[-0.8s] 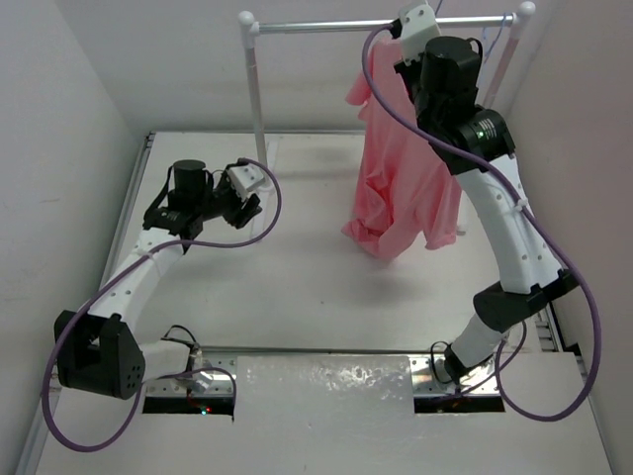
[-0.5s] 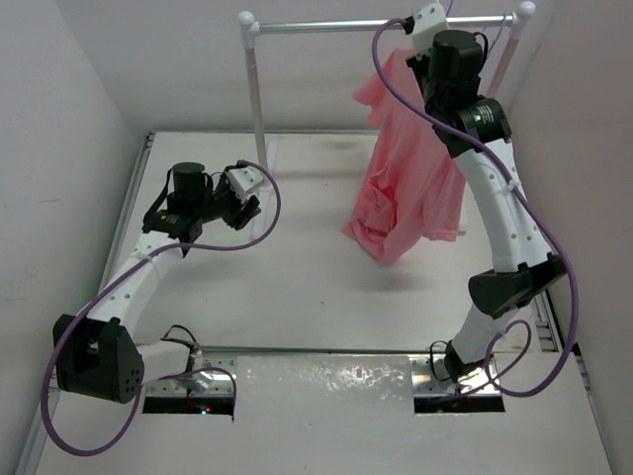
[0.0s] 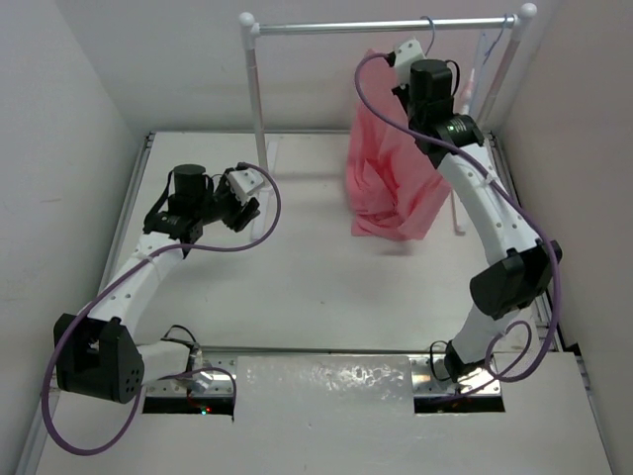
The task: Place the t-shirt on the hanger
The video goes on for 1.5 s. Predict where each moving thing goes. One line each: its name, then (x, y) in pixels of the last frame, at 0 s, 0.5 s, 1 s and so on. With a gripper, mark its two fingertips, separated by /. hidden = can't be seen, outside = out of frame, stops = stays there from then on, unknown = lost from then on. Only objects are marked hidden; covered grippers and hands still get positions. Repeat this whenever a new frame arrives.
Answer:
robot's left gripper: (247, 195)/(259, 211) (244, 193)/(256, 209) (220, 211)/(236, 218) (216, 210)/(232, 216)
robot's right gripper: (427, 98)/(428, 98) (410, 120)/(457, 102) (379, 264)/(409, 249) (399, 258)/(434, 250)

